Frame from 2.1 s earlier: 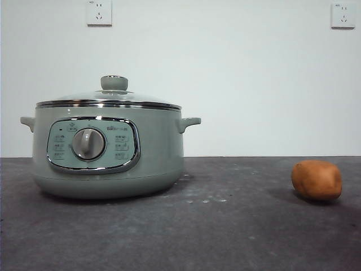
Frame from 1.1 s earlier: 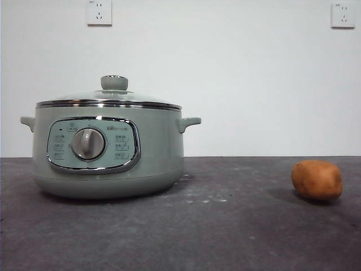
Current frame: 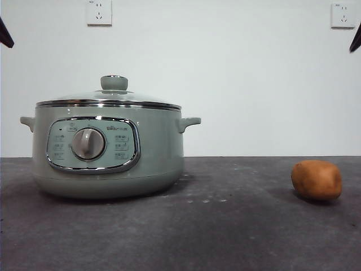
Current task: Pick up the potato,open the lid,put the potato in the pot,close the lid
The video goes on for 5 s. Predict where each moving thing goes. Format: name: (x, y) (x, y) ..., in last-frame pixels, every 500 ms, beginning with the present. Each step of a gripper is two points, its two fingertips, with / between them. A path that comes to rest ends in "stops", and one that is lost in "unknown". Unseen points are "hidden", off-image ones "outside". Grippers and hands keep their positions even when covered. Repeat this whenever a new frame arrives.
orange-brown potato: (316, 180) (316, 180) (317, 179) (322, 143) (348, 83) (356, 70) (338, 48) (195, 45) (119, 83) hidden hidden
glass pot lid with knob: (109, 97) (109, 97) (109, 97) (109, 97) (109, 97) (109, 97) (100, 88) (47, 59) (2, 61) (1, 62) (2, 65)
left gripper: (0, 72)/(12, 46) (0, 66)/(19, 39) (1, 70)/(16, 44) (35, 71)/(74, 46) (88, 86)/(130, 75) (101, 89)/(129, 87) (93, 76)/(118, 75) (41, 45)/(66, 46) (0, 47)/(18, 48) (0, 49)/(17, 50) (0, 50)/(18, 52)
right gripper: (351, 52)/(360, 79) (285, 115)/(345, 134) (284, 177)/(345, 184) (302, 148)/(346, 145) (337, 90)/(359, 89) (347, 78)/(360, 77) (326, 57)/(355, 51) (178, 49)/(213, 50) (103, 91)/(135, 95) (103, 131)/(135, 135) (98, 138)/(138, 142)

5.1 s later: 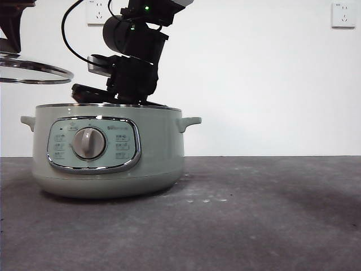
glass pot lid with knob: (2, 66) (45, 73) (96, 85) (109, 94) (109, 96) stops
left gripper: (0, 51)/(19, 53) (37, 57)/(63, 59) (89, 68)/(116, 71) (101, 84)/(127, 84) (101, 88)/(127, 88) (91, 86)/(129, 83) outside outside outside outside outside
right gripper: (97, 140)/(139, 145) (129, 25)/(180, 39) (212, 2)/(265, 18) outside outside outside outside outside outside outside outside

